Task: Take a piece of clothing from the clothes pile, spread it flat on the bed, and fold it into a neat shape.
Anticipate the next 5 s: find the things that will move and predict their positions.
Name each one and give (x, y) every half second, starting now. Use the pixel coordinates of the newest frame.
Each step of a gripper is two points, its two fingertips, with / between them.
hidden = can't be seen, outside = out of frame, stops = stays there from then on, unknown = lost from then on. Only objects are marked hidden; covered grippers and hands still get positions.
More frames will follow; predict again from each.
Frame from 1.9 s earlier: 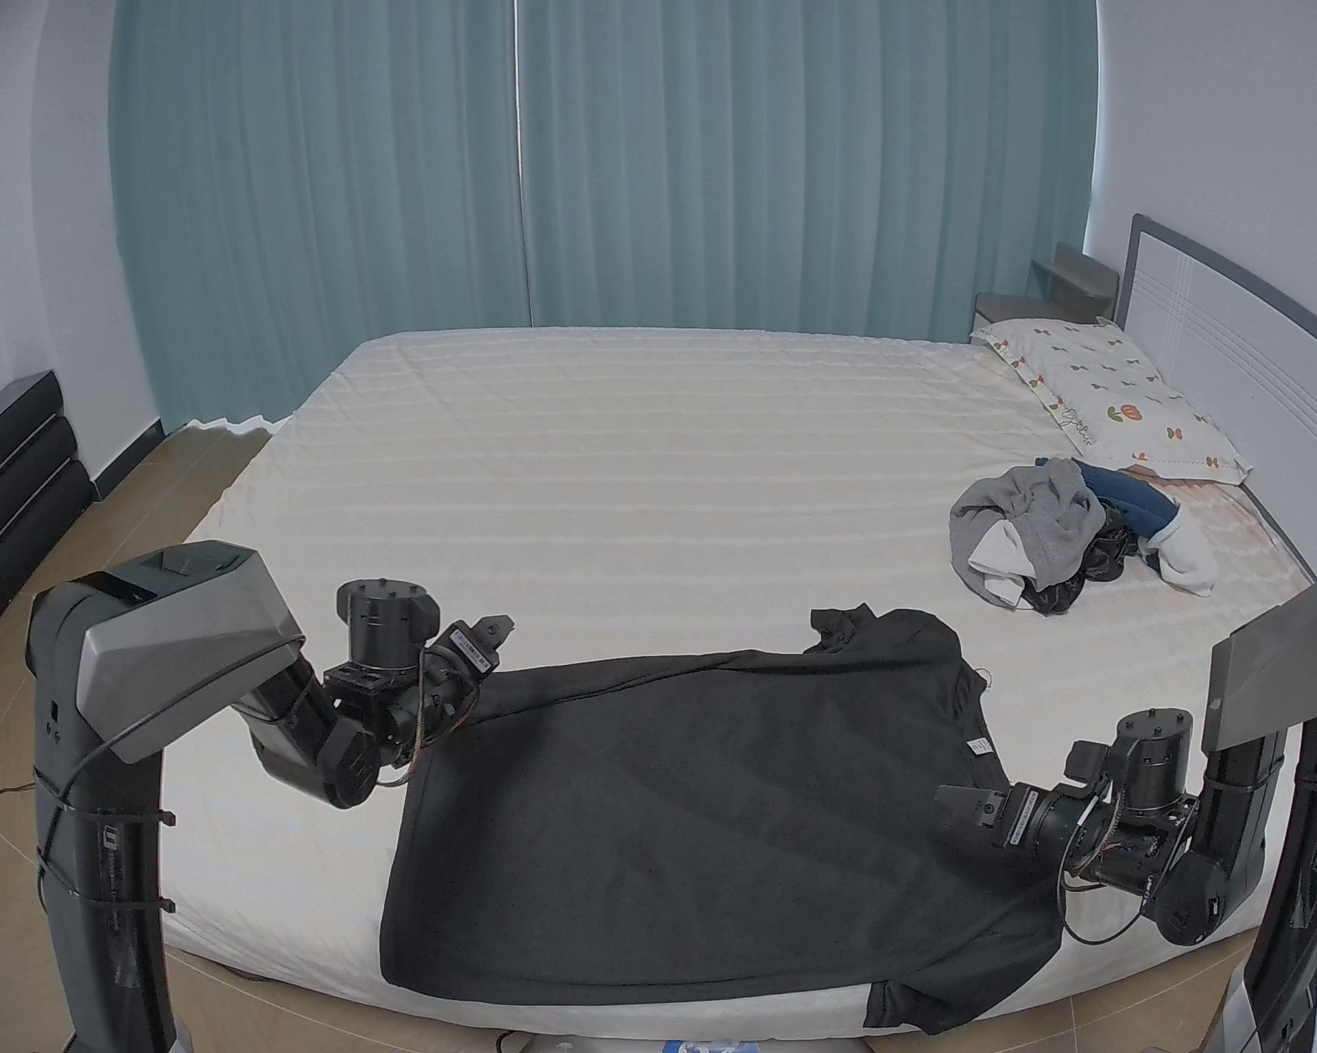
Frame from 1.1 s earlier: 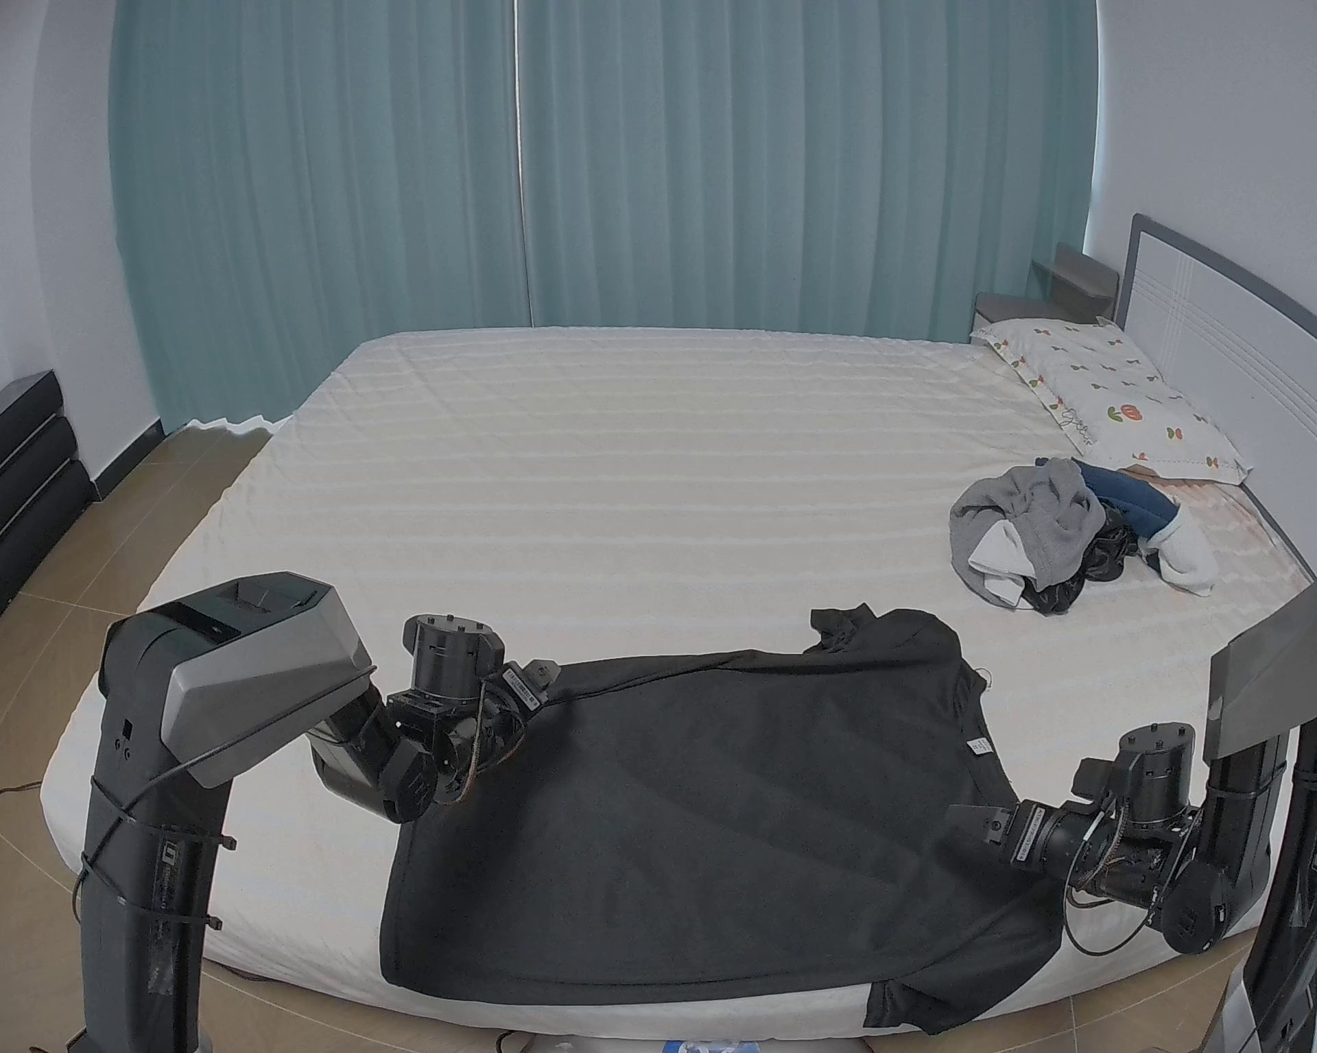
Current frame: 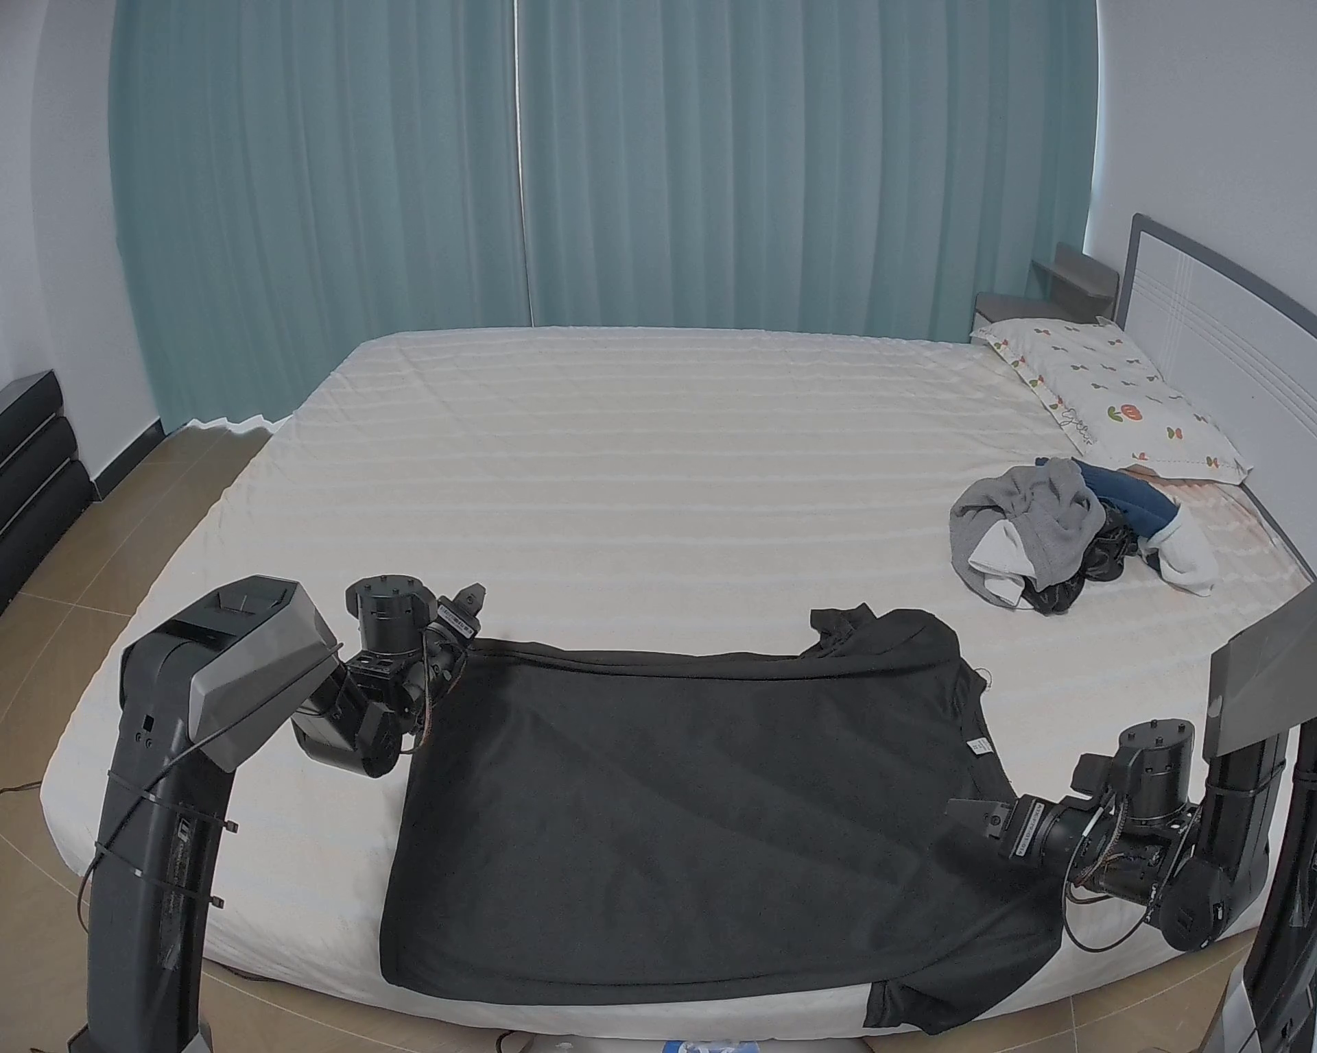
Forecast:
robot's left gripper: (433, 648)/(477, 590) (429, 651)/(479, 598) (435, 646)/(463, 618) (425, 621)/(428, 618) (425, 648)/(469, 592) (433, 662)/(481, 609) (448, 641)/(451, 638) (428, 632)/(430, 630) (395, 652)/(439, 593) (369, 631)/(411, 563) (381, 681)/(414, 603)
robot's right gripper: (954, 796)/(1019, 816) (953, 797)/(1018, 817) (954, 796)/(1018, 816) (957, 795)/(1021, 816) (960, 795)/(1024, 817) (958, 797)/(1022, 818) (958, 797)/(1022, 818) (959, 793)/(1023, 815) (952, 747)/(1015, 771) (921, 658)/(985, 690) (890, 582)/(954, 618)

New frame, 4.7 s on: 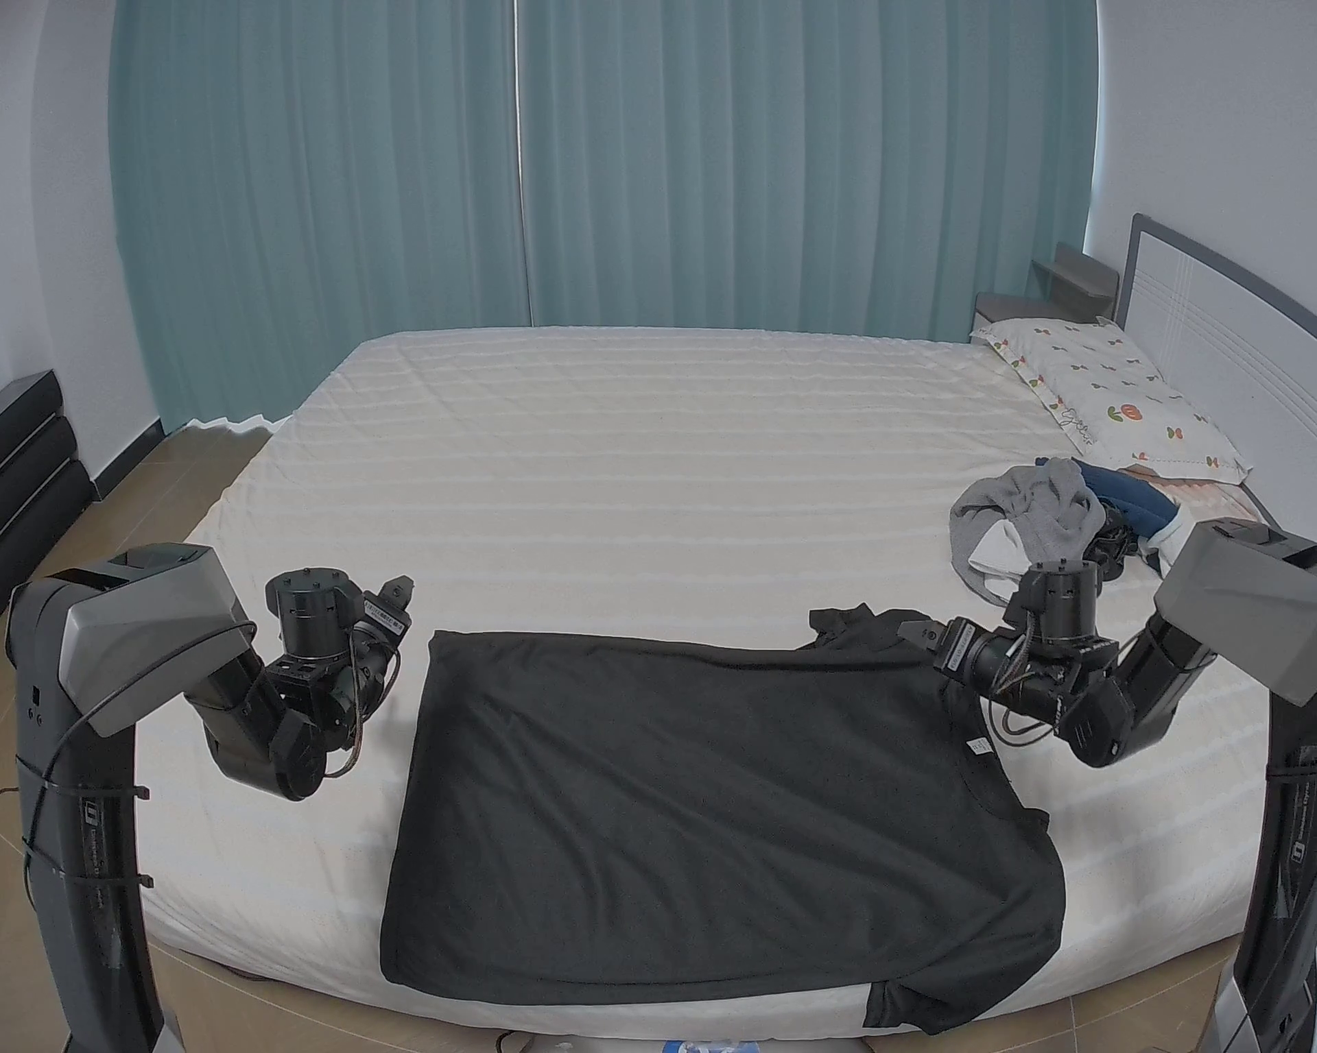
robot's left gripper: (366, 656)/(406, 585) (399, 693)/(428, 613) (404, 717)/(434, 639) (405, 722)/(435, 644) (405, 725)/(436, 648) (406, 729)/(436, 652) (406, 730)/(437, 653) (406, 730)/(436, 653) (405, 729)/(436, 653) (402, 737)/(434, 660) (396, 735)/(431, 657)
robot's right gripper: (907, 620)/(970, 655) (892, 579)/(954, 615) (894, 597)/(946, 628) (932, 568)/(935, 571) (930, 583)/(953, 602) (931, 598)/(979, 640) (940, 638)/(983, 673) (981, 645)/(984, 648) (993, 627)/(999, 632) (977, 634)/(1023, 678) (1011, 737)/(1061, 775)

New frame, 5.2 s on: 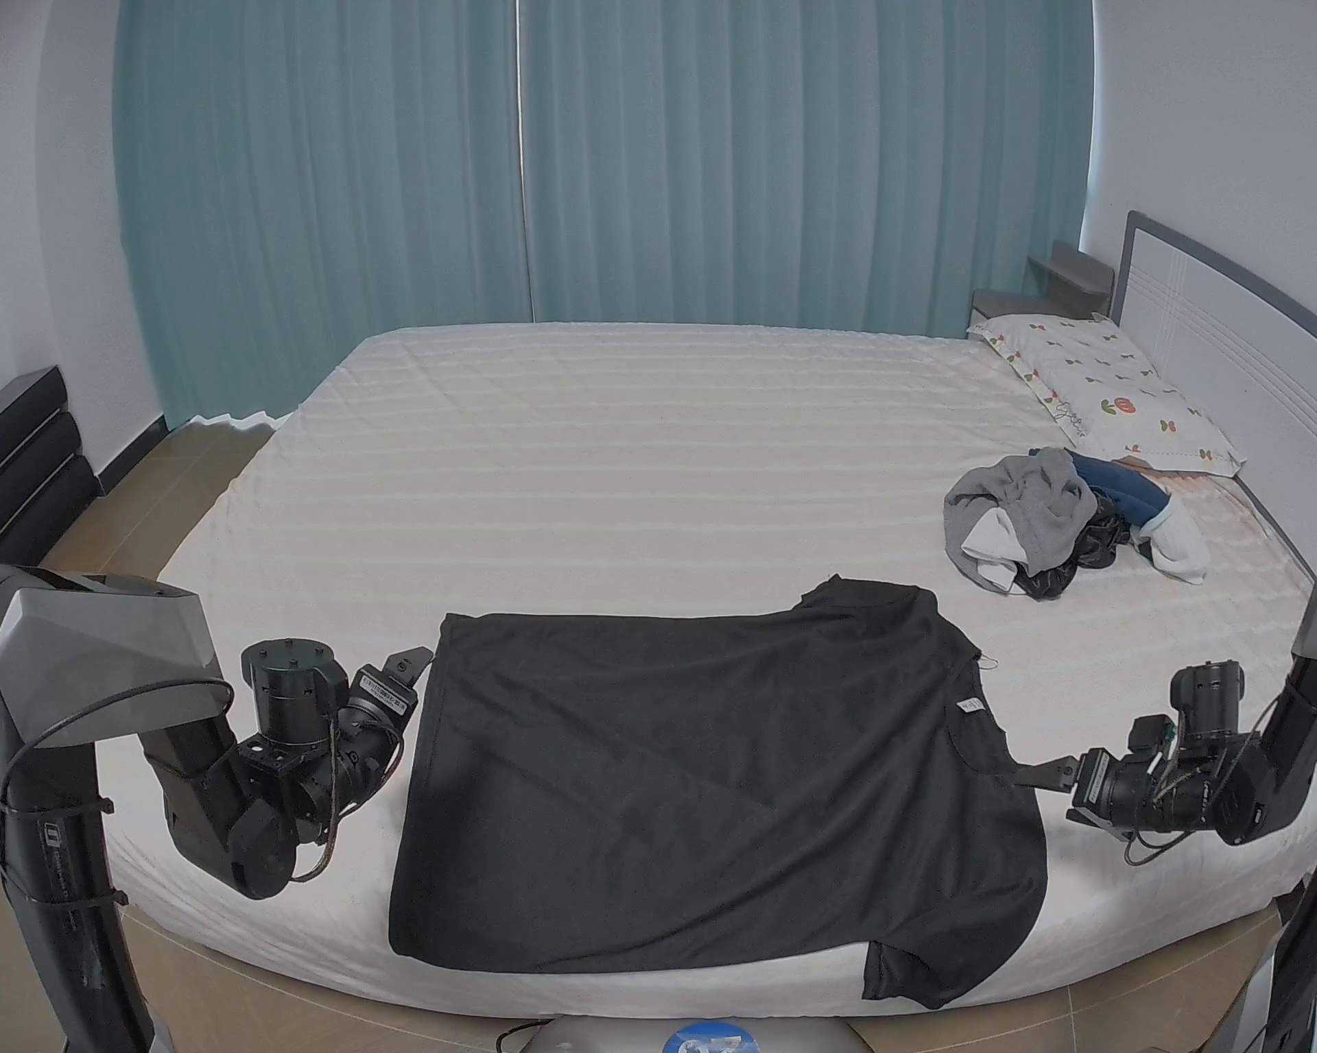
black t-shirt: (716, 784) (714, 730) (713, 726) (716, 724) (725, 726) stops
robot's left gripper: (392, 732)/(430, 655) (400, 797)/(448, 724) (393, 832)/(442, 763) (386, 853)/(442, 792) (383, 871)/(446, 817) (393, 884)/(467, 847) (403, 858)/(480, 853) (425, 839)/(495, 837) (443, 851)/(448, 851) (431, 851)/(435, 850) (429, 818)/(432, 817)
robot's right gripper: (1022, 770)/(1073, 805) (1023, 788)/(1074, 813) (982, 775)/(1035, 795) (1018, 807)/(1021, 809) (1035, 823)/(1038, 825) (1009, 803)/(1061, 826) (1010, 798)/(1062, 821) (1007, 795)/(1059, 818) (1007, 795)/(1059, 819) (1003, 784)/(1055, 807) (986, 782)/(1029, 799)

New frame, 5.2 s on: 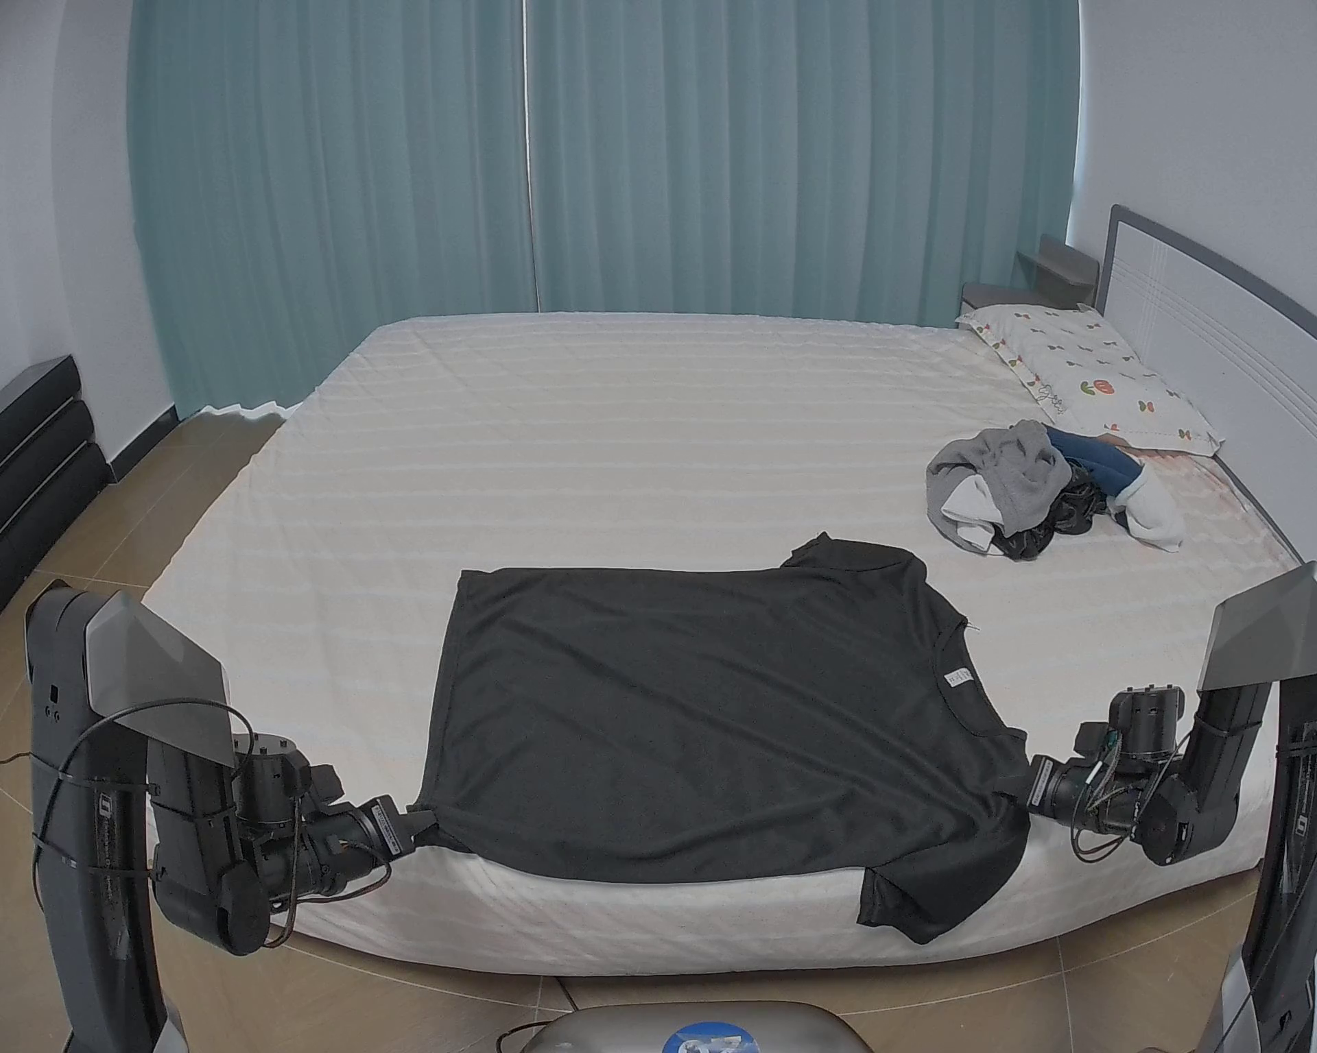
black t-shirt: (726, 720) (726, 707) (727, 701) (728, 701) (728, 701) (730, 703) (732, 713) (731, 733) (731, 751) (733, 760) (734, 740)
robot's left gripper: (428, 816)/(431, 814) (429, 805)/(432, 803) (428, 801)/(431, 799) (428, 801)/(431, 799) (428, 802)/(431, 799) (428, 803)/(431, 801) (414, 800)/(417, 798) (389, 858)/(393, 857) (383, 885)/(387, 884) (380, 918)/(385, 917) (376, 850)/(379, 848)
robot's right gripper: (1002, 774)/(1009, 777) (994, 703)/(997, 705) (965, 674)/(1014, 700) (987, 720)/(1038, 752) (952, 771)/(1008, 795) (982, 793)/(990, 797) (1023, 824)/(1026, 825) (1045, 855)/(1048, 856) (1051, 881)/(1055, 882) (1060, 881)/(1063, 881) (1067, 819)/(1069, 820)

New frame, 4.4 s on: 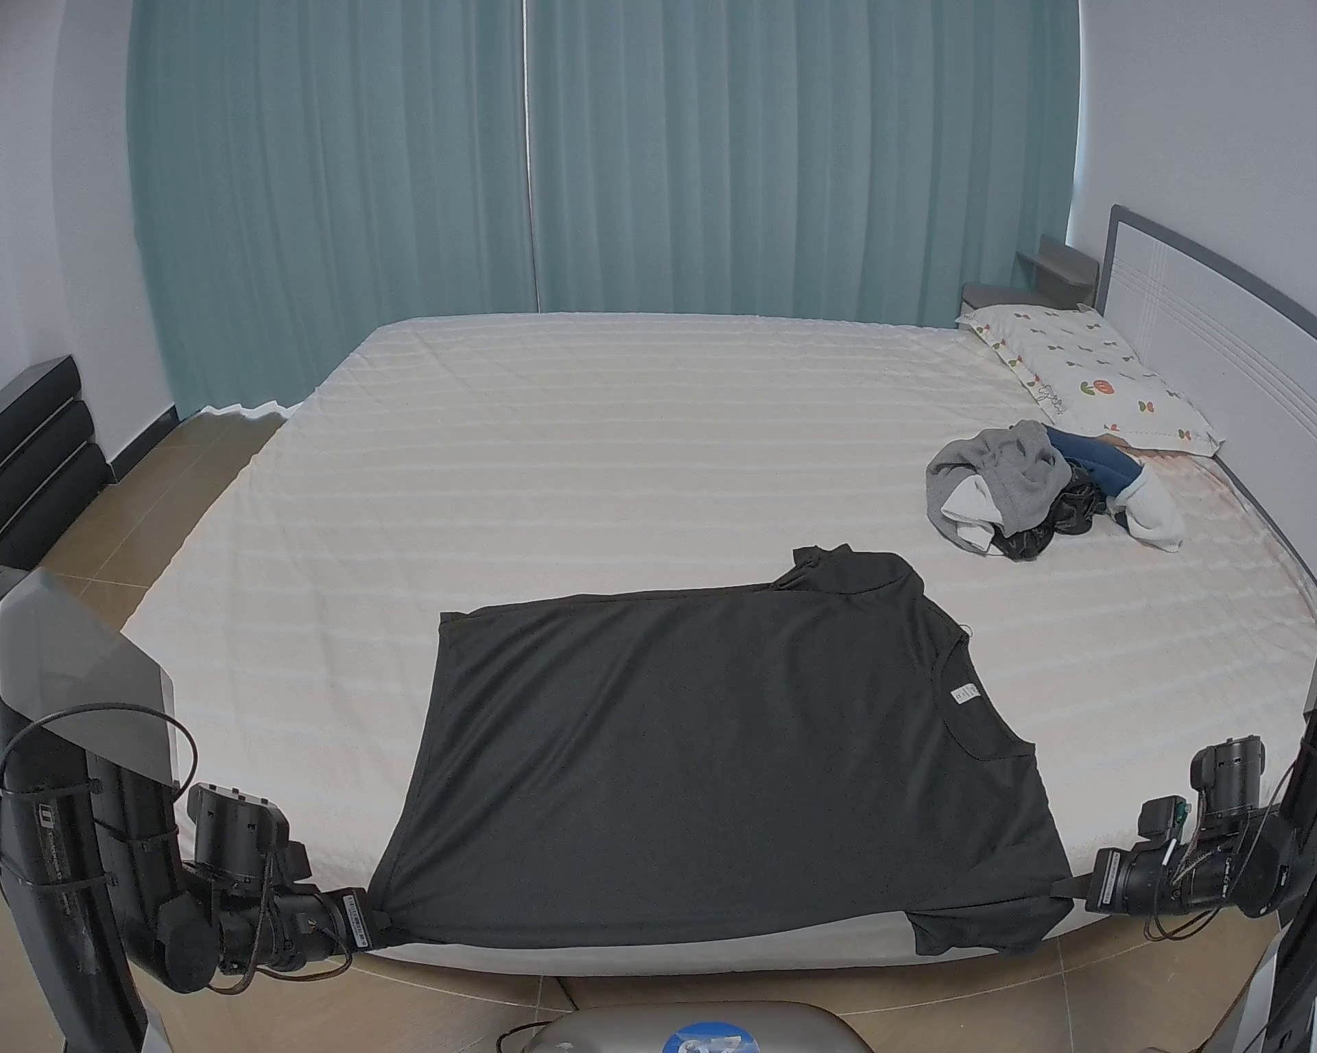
black t-shirt: (733, 763) (735, 749) (733, 705) (735, 714) (731, 748) stops
robot's left gripper: (379, 920)/(384, 919) (377, 875)/(381, 874) (371, 787)/(374, 783) (369, 782)/(371, 779) (371, 784)/(374, 780) (387, 785)/(389, 781) (408, 786)/(411, 782) (396, 795)/(425, 757) (378, 801)/(413, 727) (366, 814)/(397, 736) (365, 812)/(395, 733)
robot's right gripper: (1058, 880)/(1061, 881) (1065, 839)/(1068, 840) (1068, 764)/(1070, 766) (1072, 754)/(1075, 756) (1070, 753)/(1072, 755) (1048, 743)/(1051, 745) (1028, 740)/(1031, 742) (1009, 736)/(1028, 744) (1001, 722)/(1048, 759) (985, 777)/(1035, 826) (946, 776)/(999, 826)

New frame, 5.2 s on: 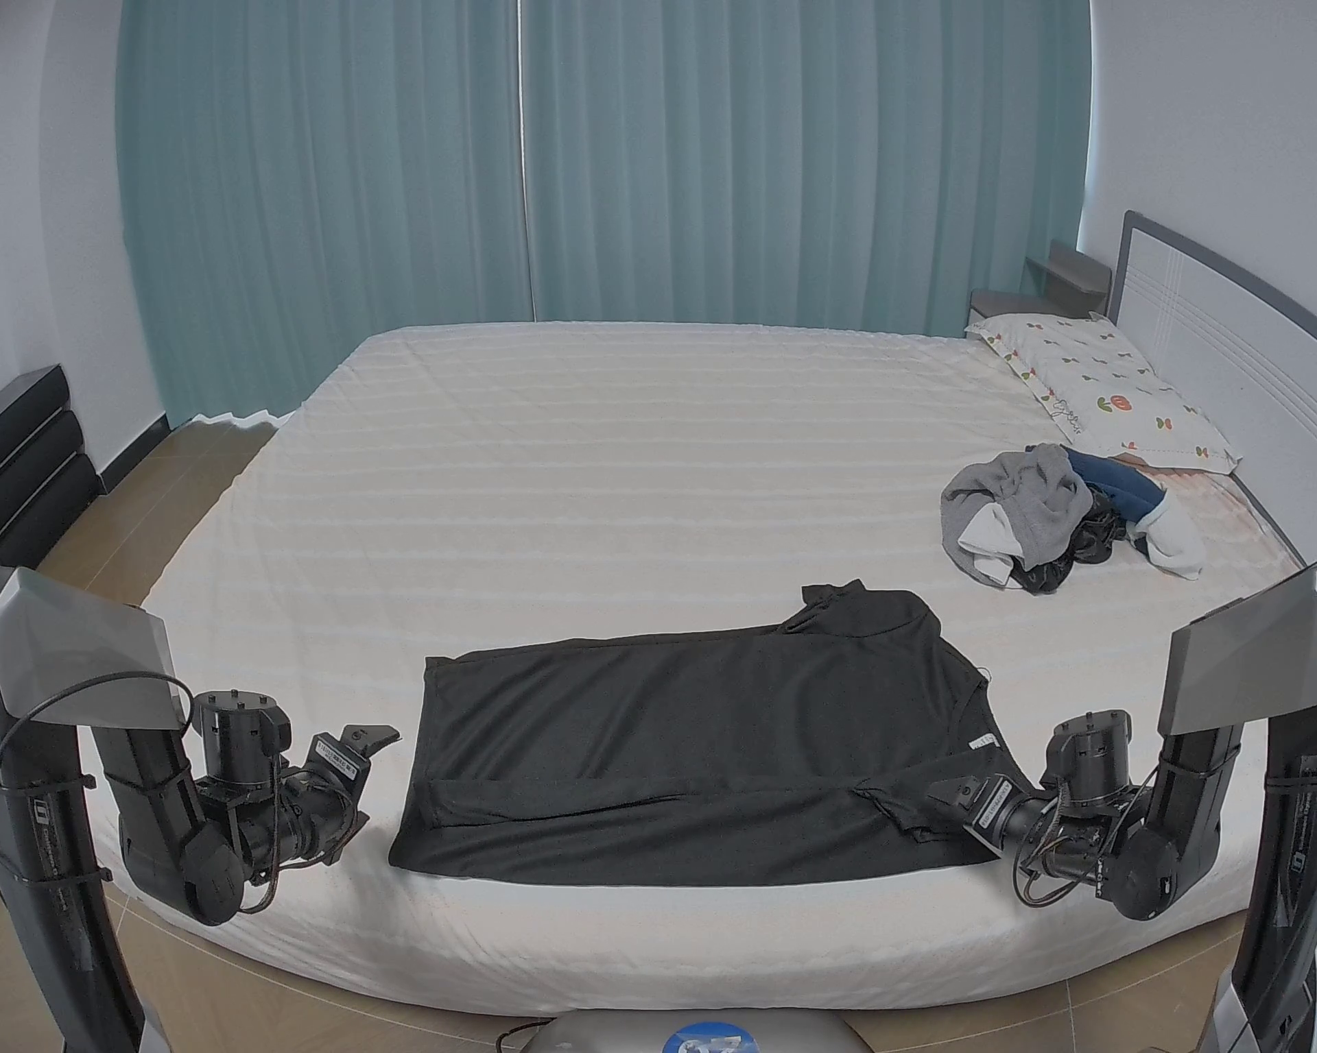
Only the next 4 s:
black t-shirt: (731, 755) (731, 755) (731, 755) (731, 755) (731, 756) (731, 766) (733, 797) stops
robot's left gripper: (365, 812)/(395, 733) (365, 812)/(394, 733) (365, 812)/(395, 733) (365, 812)/(394, 733) (366, 812)/(396, 734) (365, 812)/(396, 734) (365, 801)/(408, 732) (402, 828)/(469, 784) (395, 846)/(470, 809)
robot's right gripper: (935, 782)/(991, 830) (935, 782)/(988, 827) (970, 803)/(972, 805) (977, 820)/(980, 823) (960, 800)/(1018, 849) (997, 744)/(1044, 798) (1008, 754)/(1053, 803) (1011, 767)/(1057, 815) (1009, 775)/(1056, 821)

